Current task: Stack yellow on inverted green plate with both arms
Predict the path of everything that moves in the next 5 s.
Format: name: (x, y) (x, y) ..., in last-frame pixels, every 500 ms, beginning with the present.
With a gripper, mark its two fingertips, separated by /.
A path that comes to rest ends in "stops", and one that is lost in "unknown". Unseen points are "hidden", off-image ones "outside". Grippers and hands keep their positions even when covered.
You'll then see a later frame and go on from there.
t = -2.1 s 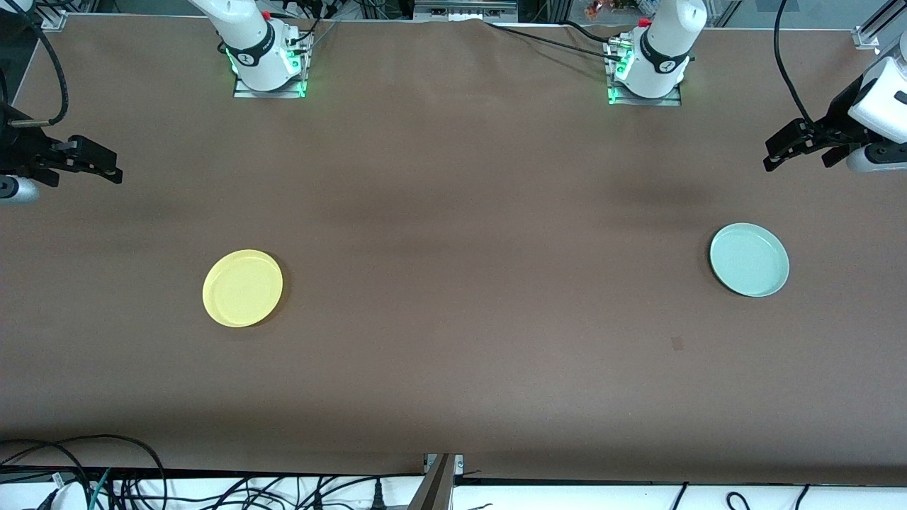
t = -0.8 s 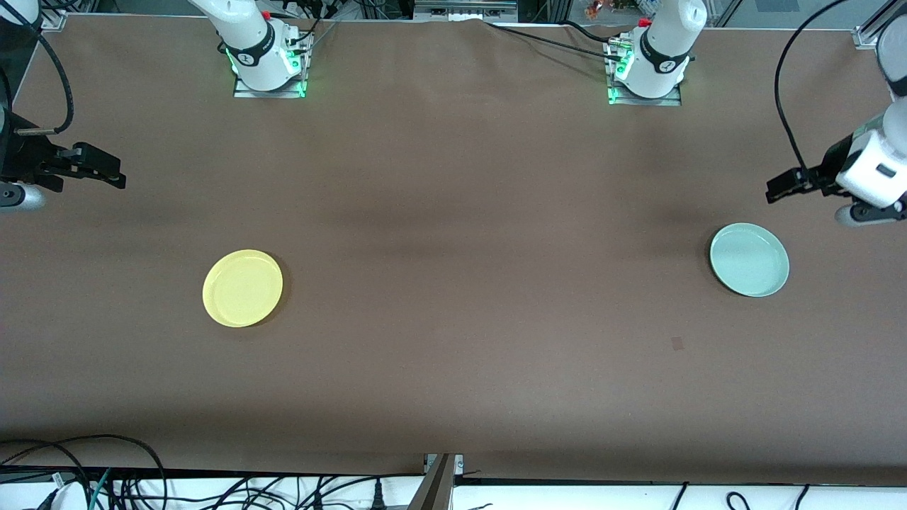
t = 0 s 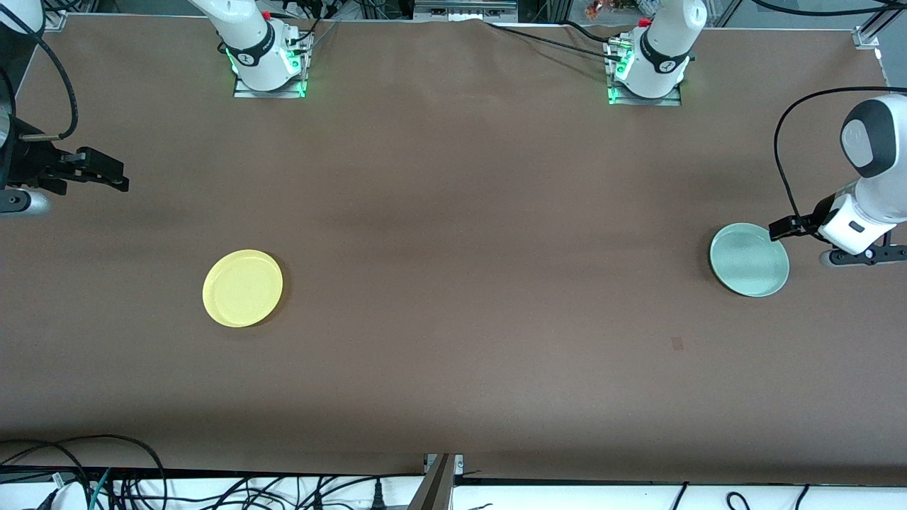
pale green plate: (750, 259) (750, 259) (750, 259) (750, 259) (741, 264) (732, 268) (715, 272) (653, 269) (592, 267) (542, 264) (519, 260)
robot's left gripper: (774, 236)/(819, 233) (779, 246)/(819, 247) (770, 254)/(808, 255) (771, 258)/(792, 259) (782, 261)/(784, 261) (776, 268)/(777, 268) (767, 278)/(768, 278) (723, 279)/(725, 280) (617, 254)/(619, 254) (562, 242)/(563, 242) (523, 236)/(524, 235)
robot's right gripper: (66, 189)/(123, 186) (66, 189)/(123, 186) (66, 189)/(123, 186) (68, 190)/(124, 187) (68, 191)/(125, 188) (69, 191)/(125, 188) (82, 200)/(136, 197) (100, 218)/(149, 218) (137, 256)/(179, 257) (162, 274)/(197, 275) (186, 278)/(219, 279)

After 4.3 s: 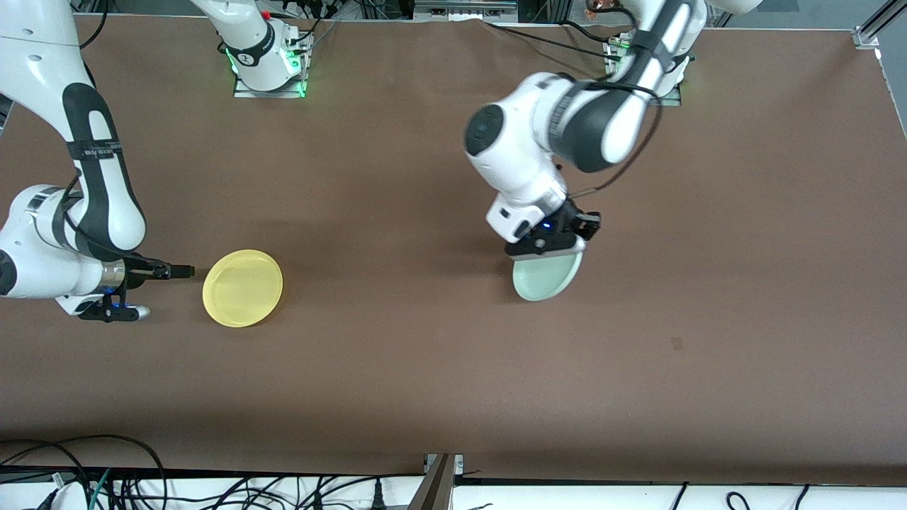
yellow plate: (242, 288) (242, 288) (242, 288) (242, 287) (242, 285) (241, 288) (240, 293) (236, 293) (243, 285) (256, 279) (270, 275)
pale green plate: (548, 265) (526, 261) (504, 258) (471, 248) (431, 233) (422, 238) (417, 240) (410, 237) (406, 228) (411, 220) (415, 225)
robot's left gripper: (579, 246)/(580, 246) (527, 235)/(529, 235) (507, 237)/(509, 237) (491, 225)/(492, 224) (446, 207)/(446, 206) (434, 216)/(435, 215) (426, 219)/(427, 218) (420, 219)/(423, 215) (406, 204)/(417, 190) (414, 187)/(431, 176) (409, 176)/(433, 170)
robot's right gripper: (155, 270)/(191, 272) (181, 278)/(215, 279) (190, 280)/(223, 280) (201, 282)/(216, 281) (207, 284)/(208, 284) (205, 286)/(206, 286) (203, 292)/(204, 292) (196, 292)/(197, 292) (205, 284)/(206, 283) (221, 276)/(222, 276) (233, 273)/(234, 273)

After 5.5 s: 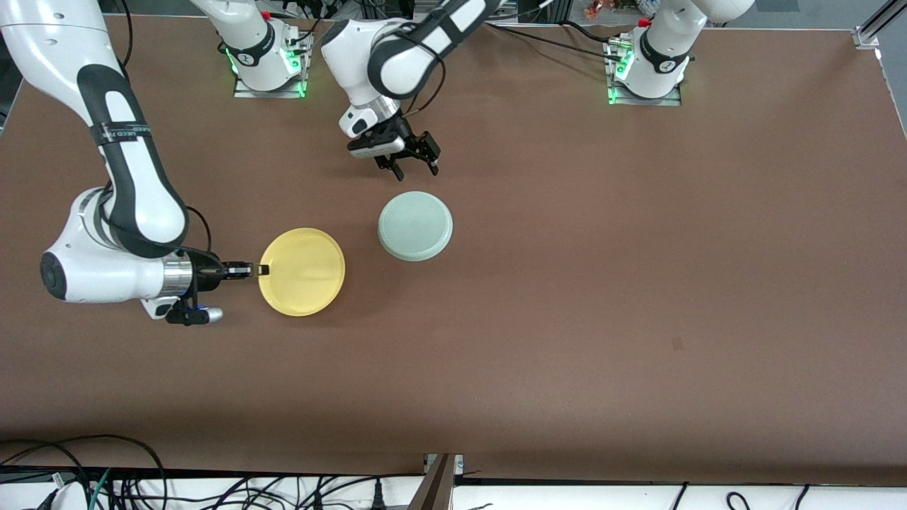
yellow plate: (302, 272) (335, 264) (370, 255) (402, 239) (415, 225) (415, 220) stops
robot's left gripper: (404, 179)/(436, 174) (413, 194)/(453, 193) (457, 211)/(504, 210) (546, 219)/(599, 219) (644, 200)/(702, 201) (729, 189)/(787, 190) (771, 179)/(827, 180) (784, 163)/(840, 164) (784, 163)/(840, 164) (790, 178)/(849, 178) (797, 178)/(857, 177)
robot's right gripper: (265, 270)/(266, 270) (301, 263)/(302, 263) (331, 261)/(332, 260) (366, 242)/(366, 242) (378, 223)/(379, 223) (380, 219)/(380, 219) (379, 218)/(380, 218) (378, 218)/(381, 217) (357, 234)/(381, 231) (266, 258)/(308, 251) (176, 255)/(225, 249)

